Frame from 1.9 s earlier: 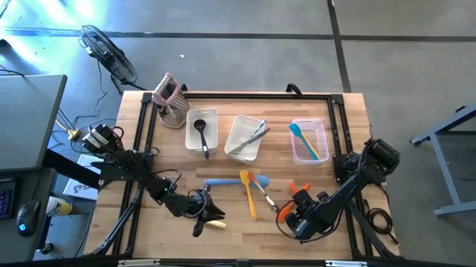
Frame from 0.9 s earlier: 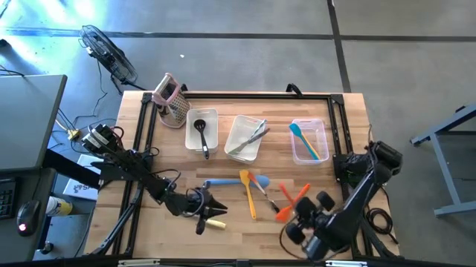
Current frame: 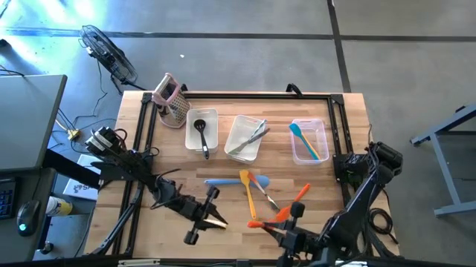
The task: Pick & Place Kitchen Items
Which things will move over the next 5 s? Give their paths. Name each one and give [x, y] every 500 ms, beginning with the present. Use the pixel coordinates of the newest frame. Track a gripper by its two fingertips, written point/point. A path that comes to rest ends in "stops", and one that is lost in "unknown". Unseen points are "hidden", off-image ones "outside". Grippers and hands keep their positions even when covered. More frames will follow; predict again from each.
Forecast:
slim orange spatula: [269, 225] [248, 225] [248, 220] [246, 218] [238, 209] [236, 193] [233, 189] [234, 187] [237, 189] stops
robot's left gripper: [227, 225]/[226, 229] [244, 224]/[243, 228] [245, 223]/[244, 227] [245, 225]/[245, 226] [248, 216]/[248, 217] [247, 191]/[247, 191] [233, 186]/[233, 187] [240, 187]/[240, 188] [243, 190]/[243, 191] stops
robot's right gripper: [264, 224]/[264, 223] [248, 226]/[248, 224] [243, 218]/[243, 217] [242, 220]/[242, 217] [251, 212]/[253, 202] [261, 215]/[264, 206] [260, 218]/[263, 208] [256, 203]/[259, 193] [253, 202]/[255, 192] [251, 203]/[252, 196] [250, 199]/[250, 196]

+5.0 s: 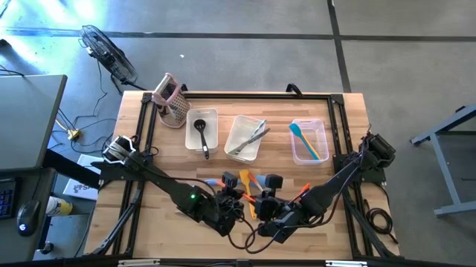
slim orange spatula: [237, 191] [237, 192] [236, 192] [242, 191] [251, 185] [259, 180] [264, 174] [263, 174] [270, 165] [276, 156] [287, 147]
robot's left gripper: [245, 192]/[245, 192] [245, 192]/[245, 194] [248, 187]/[248, 195] [249, 186]/[250, 199] [249, 195]/[248, 209] [246, 200]/[246, 213] [243, 203]/[243, 216] stops
robot's right gripper: [250, 199]/[250, 196] [250, 197]/[251, 196] [250, 197]/[251, 196] [255, 197]/[256, 195] [264, 192]/[265, 191] [271, 188]/[271, 186] [275, 182]/[276, 181] [275, 181]/[275, 180] [279, 174]/[280, 173] [285, 167]/[286, 166] [294, 152]/[295, 151]

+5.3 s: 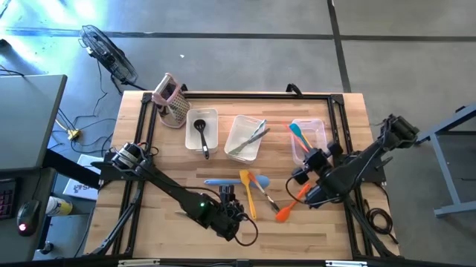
robot's right gripper: [304, 147]/[305, 146] [311, 147]/[312, 147] [314, 147]/[316, 147] [313, 146]/[314, 145] [308, 143]/[309, 142] [311, 142]/[312, 141] [311, 145]/[312, 145] [313, 148]/[315, 147] [312, 151]/[318, 147] [313, 149]/[322, 144] [316, 145]/[323, 141]

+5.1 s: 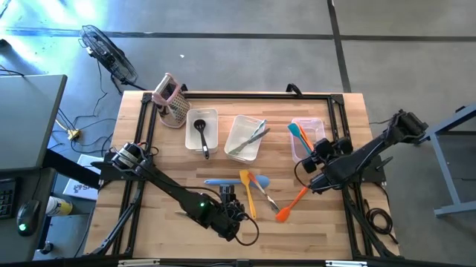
knife with cream handle: [202, 219] [202, 219] [202, 219] [202, 219] [202, 219] [202, 219] [202, 219] [202, 219] [202, 219] [202, 217] [214, 215]
robot's left gripper: [240, 202]/[240, 214] [240, 202]/[240, 215] [238, 208]/[237, 220] [236, 211]/[236, 224] [227, 222]/[225, 235] [221, 225]/[218, 238] [219, 221]/[218, 234] [218, 220]/[216, 231] [218, 217]/[217, 220] [221, 214]/[220, 218] [230, 206]/[229, 210]
robot's right gripper: [315, 144]/[321, 140] [292, 160]/[293, 159] [273, 202]/[273, 202] [269, 227]/[269, 227] [274, 245]/[273, 238] [273, 249]/[270, 238] [274, 264]/[270, 254] [274, 265]/[269, 255] [273, 264]/[268, 254] stops

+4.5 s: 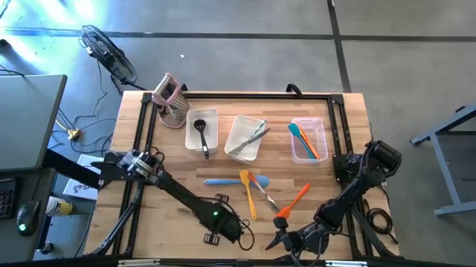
knife with cream handle: [202, 217] [214, 215] [233, 222] [242, 240] [247, 251] [251, 251] [255, 252] stops
robot's left gripper: [221, 214]/[220, 218] [230, 206]/[229, 210] [253, 233]/[251, 237] [258, 255]/[255, 259] outside outside outside outside outside outside outside
robot's right gripper: [271, 262]/[267, 252] [271, 262]/[267, 252] [273, 263]/[268, 253] [271, 241]/[272, 233] [267, 257]/[265, 248] [264, 258]/[261, 250] [263, 258]/[259, 250] [263, 259]/[259, 251] [262, 257]/[259, 253] [262, 258]/[261, 257] [259, 253]/[259, 252]

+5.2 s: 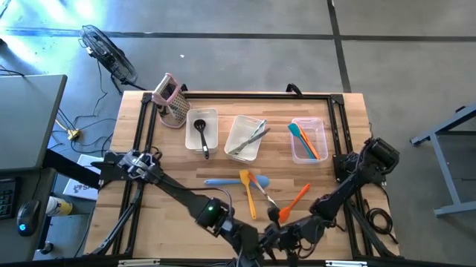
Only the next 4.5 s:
knife with cream handle: [258, 246] [263, 225] [269, 204] [255, 182] [240, 155] [233, 146] [248, 122] [246, 118] [245, 125] [243, 131]
robot's left gripper: [278, 266]/outside [263, 238]/[258, 251] [235, 227]/[232, 240] [222, 222]/[220, 235] [212, 216]/[211, 228] [213, 205]/[213, 216] [214, 200]/[215, 211] [214, 194]/[215, 204] [213, 196]/[214, 206] [212, 198]/[213, 208]
robot's right gripper: [258, 247]/[258, 246] [260, 224]/[260, 223] [267, 201]/[267, 201] [254, 182]/[254, 181] [239, 159]/[239, 158] [229, 150]/[229, 149] [246, 125]/[246, 124] [243, 120]/[243, 120] [243, 129]/[243, 129] [242, 134]/[242, 134]

